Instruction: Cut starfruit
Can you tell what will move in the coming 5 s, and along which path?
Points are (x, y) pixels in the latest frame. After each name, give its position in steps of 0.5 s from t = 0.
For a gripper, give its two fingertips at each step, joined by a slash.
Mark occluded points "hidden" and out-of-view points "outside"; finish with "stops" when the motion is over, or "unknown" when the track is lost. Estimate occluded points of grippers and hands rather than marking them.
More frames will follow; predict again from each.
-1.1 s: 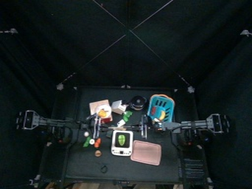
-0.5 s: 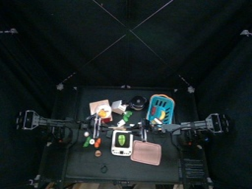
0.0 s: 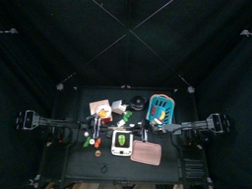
toy knife: (120, 129) (120, 129) (120, 129) (120, 129) (120, 129) (121, 131) (122, 135) (122, 137) stops
robot's left gripper: (111, 129)/(111, 132) (111, 130)/(111, 132) (112, 130)/(111, 132) (112, 130)/(111, 132) (112, 130)/(111, 132) (112, 132)/(111, 134) (114, 136)/(114, 138) (115, 138)/(114, 140) stops
robot's right gripper: (131, 135)/(131, 129) (130, 134)/(130, 128) (131, 132)/(131, 124) (129, 132)/(129, 124) (128, 131)/(129, 126) (129, 131)/(129, 128) (131, 137)/(131, 134) stops

